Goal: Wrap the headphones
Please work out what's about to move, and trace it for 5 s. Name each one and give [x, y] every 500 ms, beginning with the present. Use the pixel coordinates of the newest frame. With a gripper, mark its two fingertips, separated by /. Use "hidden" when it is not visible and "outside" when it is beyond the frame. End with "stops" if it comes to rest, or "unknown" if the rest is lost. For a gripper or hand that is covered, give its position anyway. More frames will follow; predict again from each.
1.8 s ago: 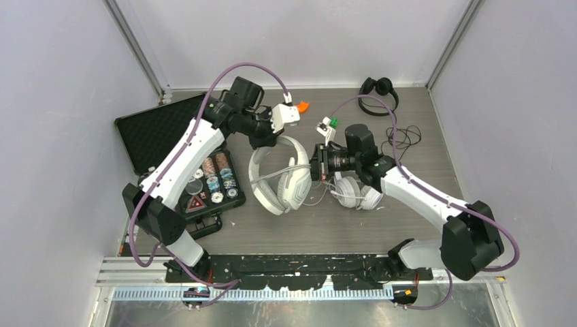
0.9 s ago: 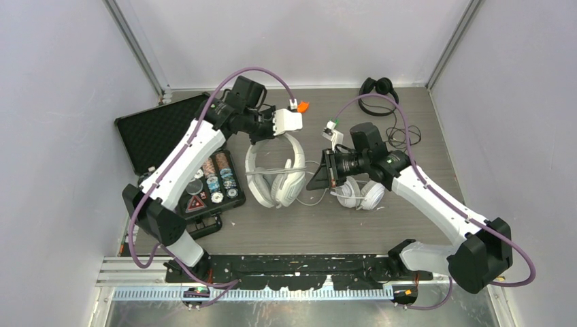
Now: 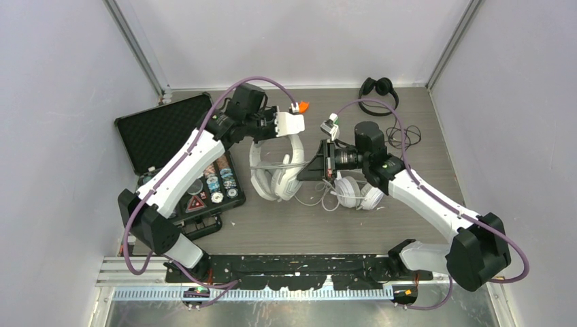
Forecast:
large white headphones with grey cable: [277, 166] [275, 163] [273, 154] [275, 143] [276, 132] [280, 126] [282, 132] [280, 122] [280, 114] [277, 104] [273, 92]
robot's left gripper: [274, 128]/[275, 130] [269, 126]/[269, 128] [255, 124]/[256, 126] [246, 126]/[248, 128] [245, 125]/[247, 126] [247, 125]/[250, 125] [248, 132]/[250, 132] [244, 130]/[246, 129] [246, 126]/[248, 126] [248, 121]/[250, 120] [246, 112]/[248, 111]
robot's right gripper: [297, 178]/[297, 178] [293, 171]/[293, 172] [284, 152]/[285, 153] [281, 145]/[281, 146] [279, 150]/[280, 151] [279, 153]/[279, 153] [272, 138]/[272, 138] [271, 156]/[272, 156] [277, 165]/[279, 164] [281, 171]/[283, 170] [286, 180]/[287, 179]

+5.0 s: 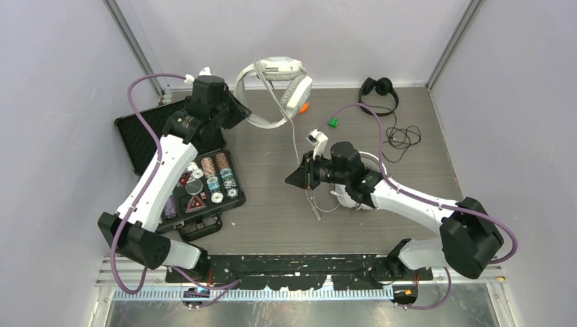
large white headphones with grey cable: [273, 91] [271, 90] [267, 86] [269, 93] [273, 118] [269, 153] [270, 167] [267, 168] [269, 165] [269, 159] [267, 153]
robot's left gripper: [246, 112]/[248, 111] [244, 112]/[246, 111] [237, 106]/[239, 105] [231, 100]/[233, 100] [245, 107]/[247, 108] [254, 121]/[255, 123] [266, 129]/[266, 132] [264, 129]/[264, 131] [263, 124]/[263, 126] [254, 126]/[254, 128] [243, 127]/[244, 128]
robot's right gripper: [286, 180]/[288, 179] [287, 187]/[289, 185] [288, 187]/[288, 187] [286, 178]/[286, 177] [292, 152]/[292, 152] [296, 158]/[296, 158] [297, 176]/[297, 176] [296, 178]/[297, 179] [295, 172]/[295, 172] [290, 162]/[291, 163] [286, 154]/[286, 155]

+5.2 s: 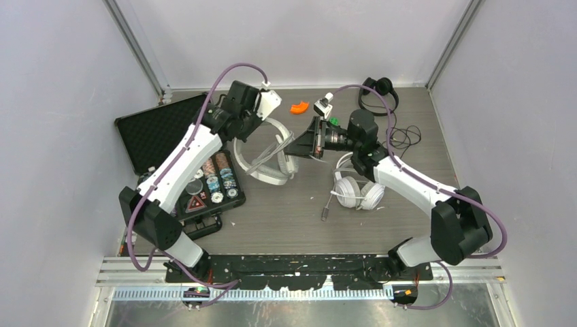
large white headphones with grey cable: [266, 151] [267, 132] [276, 122] [282, 111] [285, 104] [287, 99] [290, 97] [291, 96] [293, 93] [295, 89] [296, 89]
robot's left gripper: [242, 128]/[244, 129] [235, 121]/[237, 122] [241, 122]/[243, 122] [245, 117]/[247, 117] [250, 117]/[252, 116] [252, 114]/[254, 113] [257, 115]/[259, 114] [256, 112]/[258, 111] [259, 109]/[261, 109] [260, 104]/[262, 103] [260, 103]/[262, 102]
robot's right gripper: [284, 151]/[284, 152] [274, 142]/[275, 143] [274, 151]/[275, 151] [279, 154]/[281, 153] [286, 161]/[289, 160] [287, 159]/[290, 158] [289, 166]/[294, 164] [286, 165]/[295, 160] [294, 162]/[304, 156] [285, 174]/[295, 164] [289, 174]/[300, 163]

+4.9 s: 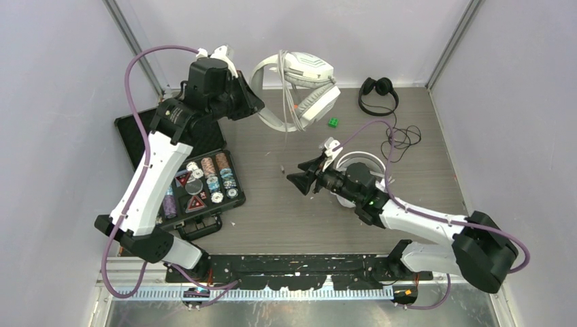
large white headphones with grey cable: [296, 89] [298, 86] [295, 82] [288, 86] [287, 105] [288, 152] [290, 175] [290, 178] [284, 179] [274, 181] [273, 185]
robot's left gripper: [260, 104]/[262, 103] [263, 101]/[265, 101] [259, 94]/[261, 93] [245, 95]/[247, 94] [255, 106]/[257, 106] [268, 134]/[269, 136] [277, 141]/[278, 143] [285, 146]/[284, 148] [292, 140]/[291, 142] [275, 143]/[271, 153] [275, 140]/[274, 165]
robot's right gripper: [288, 175]/[298, 164] [280, 171]/[291, 157] [281, 167]/[281, 167] [291, 166]/[291, 166] [304, 154]/[304, 154] [313, 172]/[314, 172] [316, 185]/[317, 185] [316, 193]/[316, 193] [309, 190]/[309, 190] [307, 189]/[308, 190] [306, 186]/[307, 186]

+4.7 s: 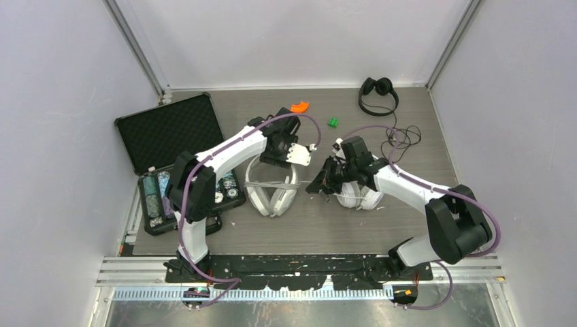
robot's left gripper: [273, 144]/[269, 159] [274, 134]/[278, 160] [279, 142]/[290, 166] [306, 171]/[310, 194] [314, 179]/[315, 195] [317, 181]/[317, 184] [316, 178]/[316, 179] [299, 158]/[300, 159] [293, 155]/[293, 155] [289, 151]/[290, 151] [273, 150]/[284, 149]
robot's right gripper: [308, 190]/[308, 190] [305, 184]/[306, 185] [302, 178]/[303, 179] [300, 175]/[300, 176] [300, 176]/[301, 177] [301, 176]/[301, 177] [309, 177]/[314, 184] [315, 174]/[321, 178] [299, 162]/[304, 160] [292, 160]/[292, 160] [294, 162]/[294, 162]

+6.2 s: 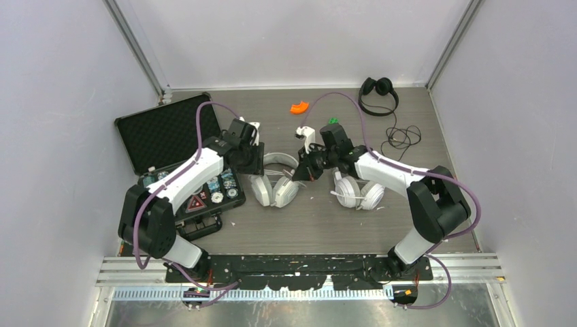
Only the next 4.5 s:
robot's left gripper: [253, 173]/[263, 173] [256, 171]/[265, 172] [258, 172]/[266, 172] [261, 165]/[270, 164] [262, 165]/[270, 165] [262, 165]/[270, 164] [253, 152]/[274, 153] [239, 157]/[264, 168] [231, 160]/[256, 174] [228, 162]/[253, 175]
robot's right gripper: [294, 178]/[294, 178] [292, 175]/[292, 175] [284, 179]/[285, 179] [284, 175]/[284, 175] [282, 174]/[284, 171] [281, 170]/[285, 165] [301, 141]/[310, 138] [348, 97]/[364, 99] [358, 106]/[372, 109] [362, 103]/[362, 103]

